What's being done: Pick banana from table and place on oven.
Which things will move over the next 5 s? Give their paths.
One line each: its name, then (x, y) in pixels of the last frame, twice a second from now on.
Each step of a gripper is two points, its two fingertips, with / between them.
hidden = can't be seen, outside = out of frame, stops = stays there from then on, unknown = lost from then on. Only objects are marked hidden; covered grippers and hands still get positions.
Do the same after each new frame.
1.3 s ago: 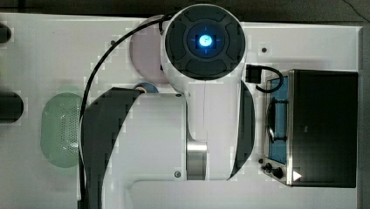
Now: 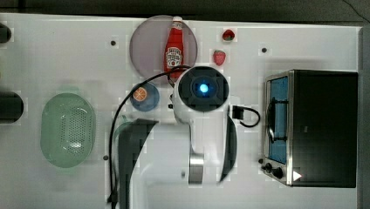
peeled toy banana: hidden (180, 128) (180, 128) hidden hidden hidden hidden (267, 83) hidden hidden hidden
gripper: (202, 134)/(182, 109) (199, 141)/(182, 121) (190, 130)/(176, 111) (183, 145)/(171, 129) (178, 128)/(174, 122) (185, 125)/(180, 118) (195, 101)/(189, 91) (263, 103)/(259, 91) (330, 140)/(324, 130) (348, 147)/(333, 132) (342, 145)/(317, 125)

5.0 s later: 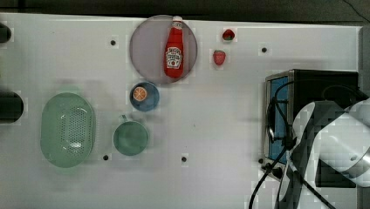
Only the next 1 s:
gripper: (342, 145)/(316, 124) (354, 138)/(320, 113) (266, 114)/(235, 77)

